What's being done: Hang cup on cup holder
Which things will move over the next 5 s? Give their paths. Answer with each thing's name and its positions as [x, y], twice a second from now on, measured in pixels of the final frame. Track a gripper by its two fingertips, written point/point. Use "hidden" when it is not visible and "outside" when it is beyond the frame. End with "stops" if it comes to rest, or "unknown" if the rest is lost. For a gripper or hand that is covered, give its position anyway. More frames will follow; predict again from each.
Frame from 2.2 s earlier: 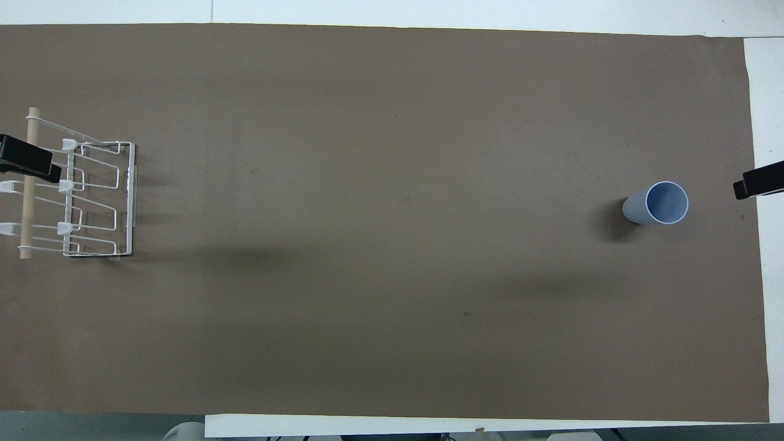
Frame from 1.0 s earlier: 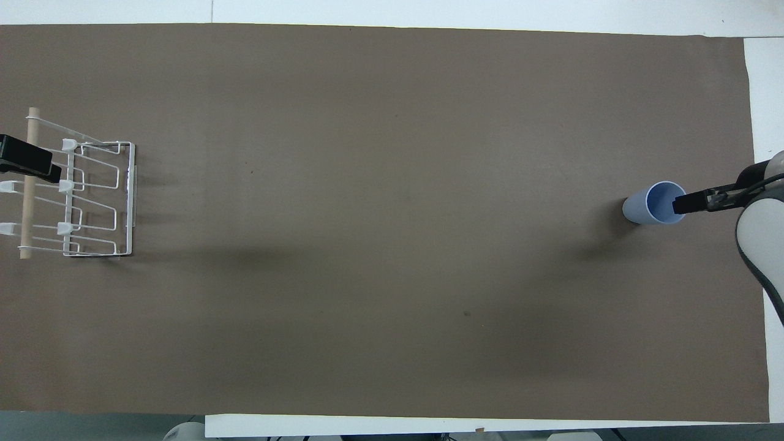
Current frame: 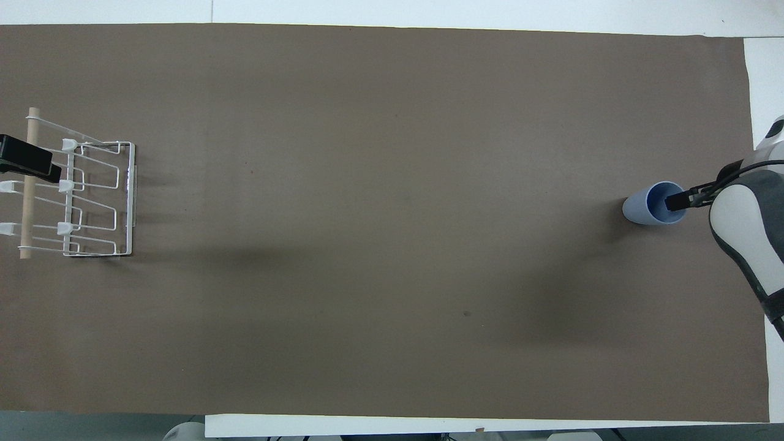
blue plastic cup: [657, 203] [654, 208] [603, 201] [500, 184] [357, 170] [304, 177] [293, 183] [298, 185] [299, 186] [317, 196] [276, 191]
robot's left gripper: [51, 174]/outside [53, 175]/outside [72, 175]/[7, 171] [145, 164]/[84, 191] [217, 129]/[196, 194] [251, 121]/[247, 187] [288, 156]/[279, 206] [289, 156]/[281, 206] [290, 155]/[281, 205] [309, 168]/[298, 216] [301, 165]/[289, 212]
robot's right gripper: [703, 195]/[667, 203] [675, 206]/[667, 209] [652, 203]/[650, 204] [515, 189]/[514, 189] [370, 186]/[368, 184] [317, 204]/[316, 202] [315, 206]/[314, 204] [317, 206]/[316, 204] [317, 206]/[315, 203] [380, 190]/[356, 166] [600, 167]/[553, 150]

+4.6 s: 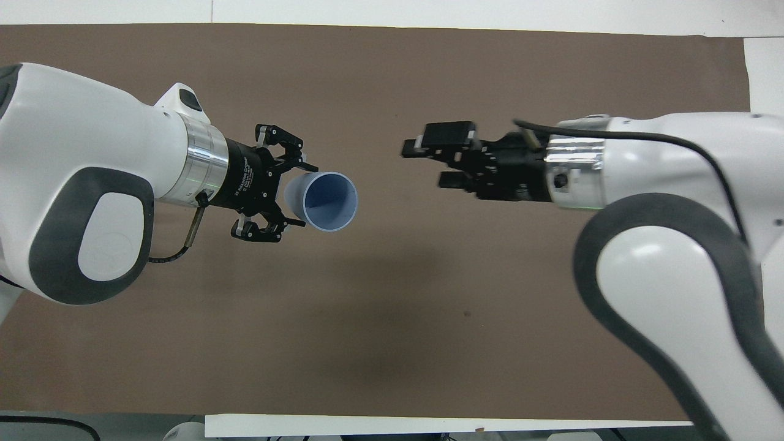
blue plastic cup: [322, 200] [261, 188] [212, 179] [61, 147] [33, 120] [43, 117] [46, 124] [52, 133] [82, 152] hidden [91, 153]
robot's left gripper: [310, 170]/[299, 218] [282, 159]/[269, 205] [184, 142]/[159, 183] [89, 136]/[55, 171] [36, 96]/[17, 138] [45, 96]/[33, 138] [48, 103]/[39, 144] [53, 113]/[46, 153] [64, 112]/[56, 163] [7, 85]/[1, 146] outside
robot's right gripper: [440, 178]/[408, 150] [642, 173]/[587, 160] outside/[738, 189] outside/[742, 193] outside/[738, 199] stops

